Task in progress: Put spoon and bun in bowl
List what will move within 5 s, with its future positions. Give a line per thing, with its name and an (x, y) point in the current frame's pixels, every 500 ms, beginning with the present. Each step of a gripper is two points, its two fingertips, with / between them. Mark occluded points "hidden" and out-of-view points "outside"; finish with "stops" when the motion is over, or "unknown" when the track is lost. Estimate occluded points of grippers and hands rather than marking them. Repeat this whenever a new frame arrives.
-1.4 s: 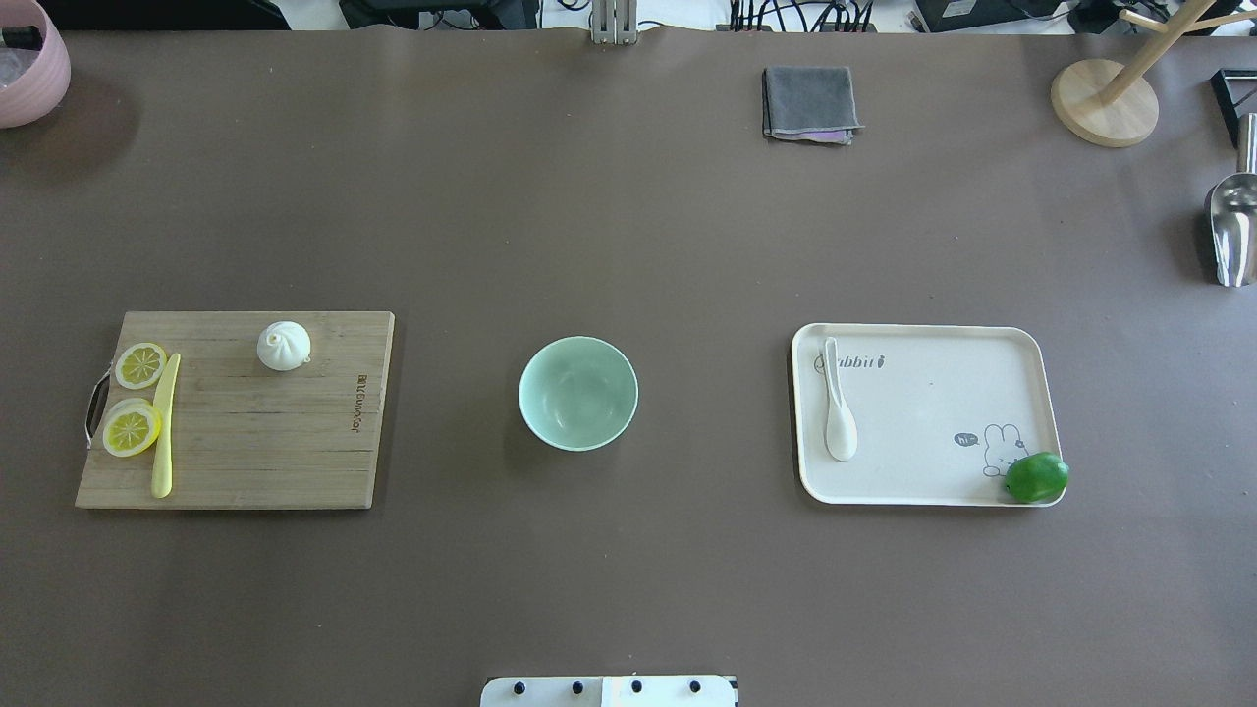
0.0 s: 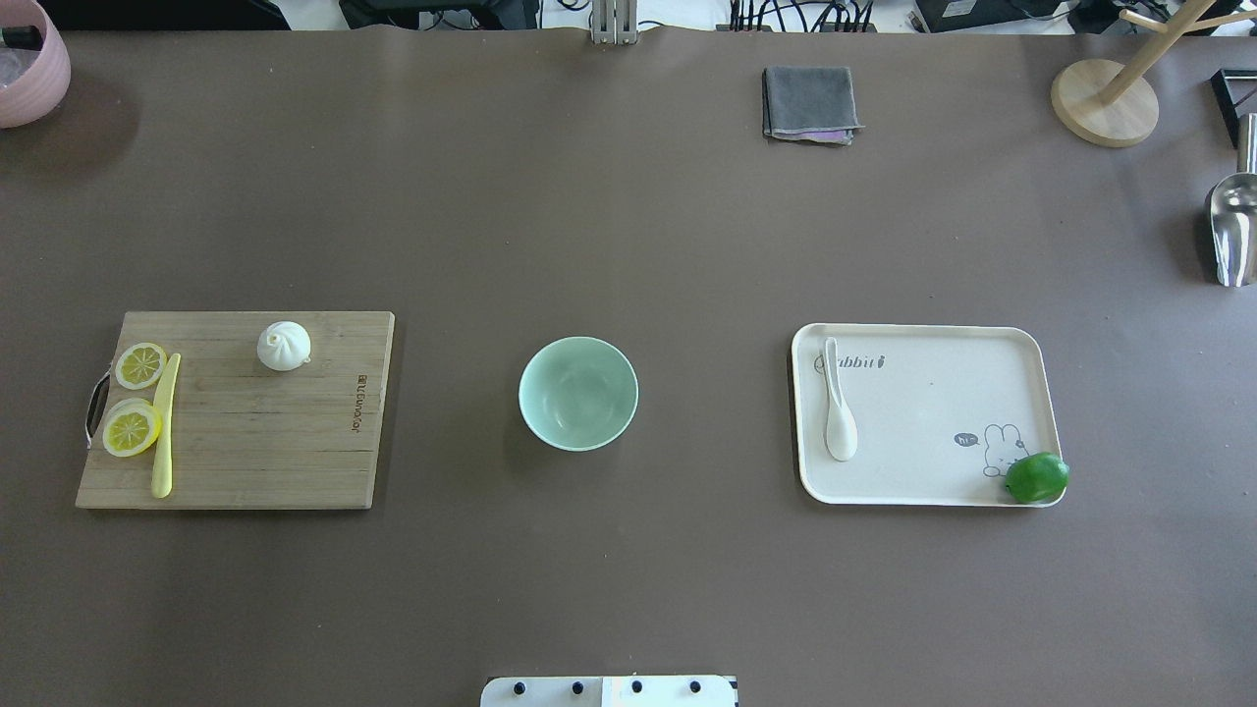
robot's left gripper: outside outside outside outside outside (74, 219)/(136, 241) (100, 224)/(162, 247) stops
robot's right gripper: outside outside (1248, 215)/outside (975, 261)/(1054, 264) (842, 336)/(918, 340) (819, 373)/(891, 373) (817, 386)/(868, 385) (817, 395)/(859, 394) (819, 397)/(857, 396) (823, 398)/(850, 398) (822, 397)/(839, 397)

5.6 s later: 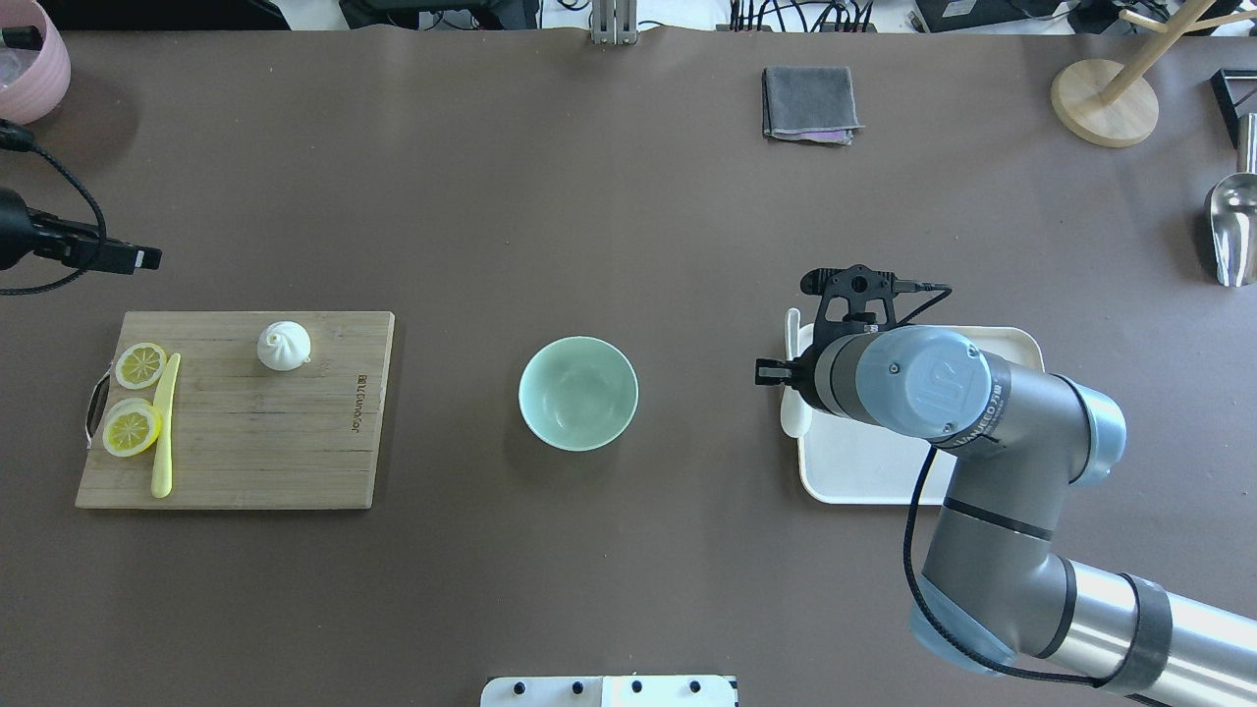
white ceramic spoon: (795, 381) (667, 359) hidden hidden hidden (591, 383) stops
white steamed bun: (283, 346) (283, 346) (283, 346) (283, 346) (283, 346) (283, 346) (283, 346) (283, 346) (321, 327) (362, 307) (488, 336)
robot's left gripper: (98, 235)/(158, 259) (99, 236)/(158, 260) (101, 239)/(161, 263) (105, 241)/(164, 265) (106, 241)/(165, 266) (127, 250)/(187, 271) (212, 289)/(275, 309) (242, 324)/(304, 347) (261, 333)/(304, 349) (335, 314)/(348, 320) (471, 320)/(480, 322)
robot's right gripper: (785, 372)/(803, 373) (671, 343)/(690, 349) (591, 342)/(608, 351) (586, 374)/(603, 382) (577, 363)/(617, 382) (597, 296)/(671, 326) (728, 235)/(811, 245) (797, 226)/(881, 226) stops

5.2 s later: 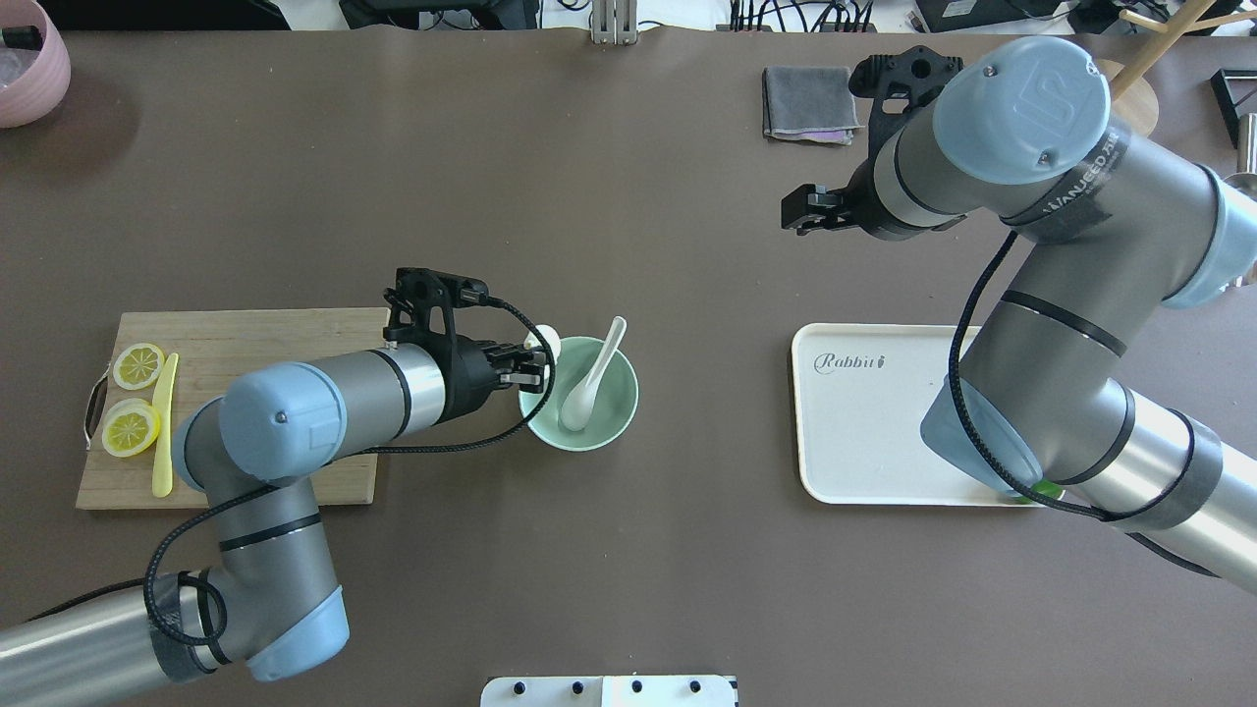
white steamed bun: (536, 350) (575, 378) (563, 399) stops
robot's left gripper: (520, 342)/(528, 344) (577, 375)/(602, 381) (554, 372)/(619, 389) (552, 358)/(617, 375) (435, 268)/(499, 281) (132, 210)/(192, 230) outside outside outside outside outside
robot's right gripper: (802, 226)/(886, 227) (802, 227)/(886, 227) (801, 228)/(886, 228) (804, 227)/(889, 227) (878, 212)/(965, 209) (1098, 187)/(1188, 170) outside outside outside outside outside

